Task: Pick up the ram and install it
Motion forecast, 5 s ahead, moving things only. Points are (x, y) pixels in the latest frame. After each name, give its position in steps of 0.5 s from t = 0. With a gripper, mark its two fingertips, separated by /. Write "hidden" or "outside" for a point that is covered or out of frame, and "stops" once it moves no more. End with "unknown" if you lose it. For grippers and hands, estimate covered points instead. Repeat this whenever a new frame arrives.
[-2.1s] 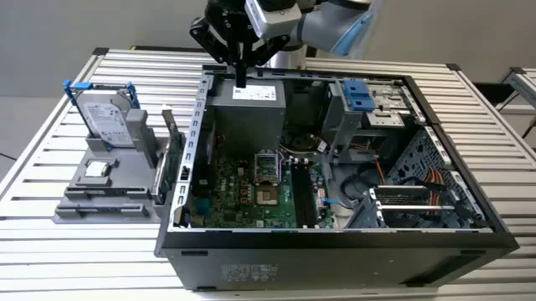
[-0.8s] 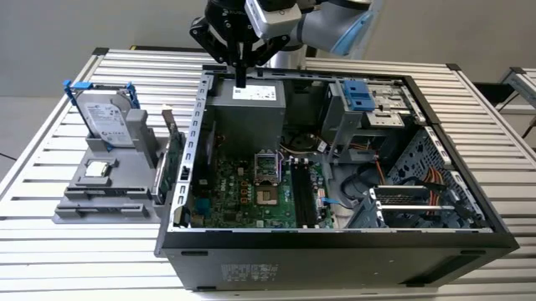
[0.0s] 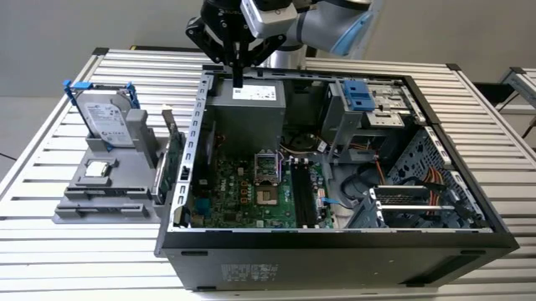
gripper: (239, 84)/(239, 84) (236, 84)/(236, 84) (233, 84)/(233, 84) (229, 84)/(229, 84) (225, 84)/(225, 84) (221, 84)/(221, 84) (217, 84)/(217, 84) (213, 83)/(213, 83) (208, 83)/(208, 83) (204, 83)/(204, 83) (200, 83)/(200, 83)

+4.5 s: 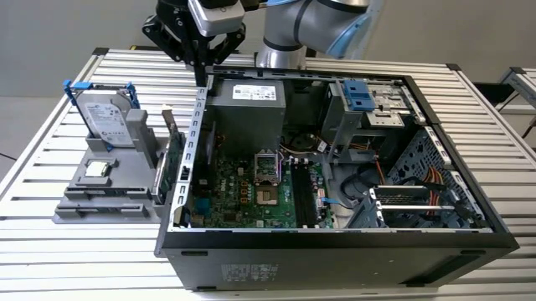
gripper: (204, 83)/(204, 83) (200, 83)/(200, 83) (195, 83)/(195, 83) (190, 83)/(190, 83) (186, 83)/(186, 83) (181, 82)/(181, 82) (176, 82)/(176, 82) (171, 82)/(171, 82) (166, 82)/(166, 82) (161, 82)/(161, 82) (156, 82)/(156, 82)

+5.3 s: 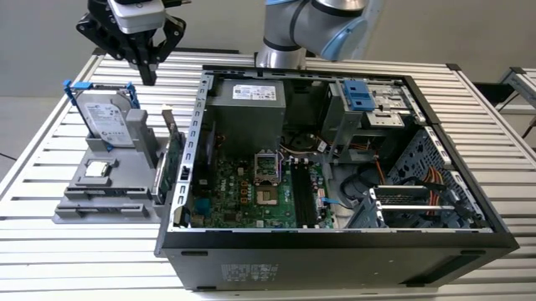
gripper: (152, 82)/(152, 82) (146, 81)/(146, 81) (140, 81)/(140, 81) (135, 81)/(135, 81) (130, 81)/(130, 81) (125, 81)/(125, 81) (120, 81)/(120, 81) (114, 80)/(114, 80) (108, 80)/(108, 80) (102, 80)/(102, 80) (96, 80)/(96, 80)

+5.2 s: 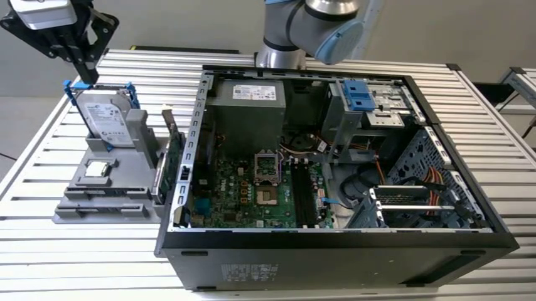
gripper: (93, 80)/(93, 80) (87, 80)/(87, 80) (85, 80)/(85, 80) (84, 80)/(84, 80) (83, 82)/(83, 82) (81, 85)/(81, 85) (79, 88)/(79, 88) (78, 90)/(78, 90) (76, 93)/(76, 93) (75, 95)/(75, 95) (73, 97)/(73, 97)

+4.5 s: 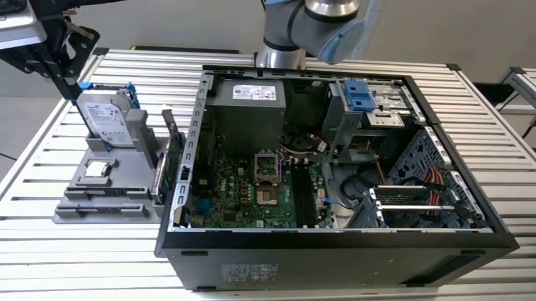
gripper: (75, 95)/(75, 95) (73, 97)/(73, 97) (73, 98)/(73, 98) (72, 100)/(72, 100) (71, 101)/(71, 101) (70, 102)/(70, 102) (69, 104)/(69, 104) (68, 106)/(68, 106) (67, 107)/(67, 107) stops

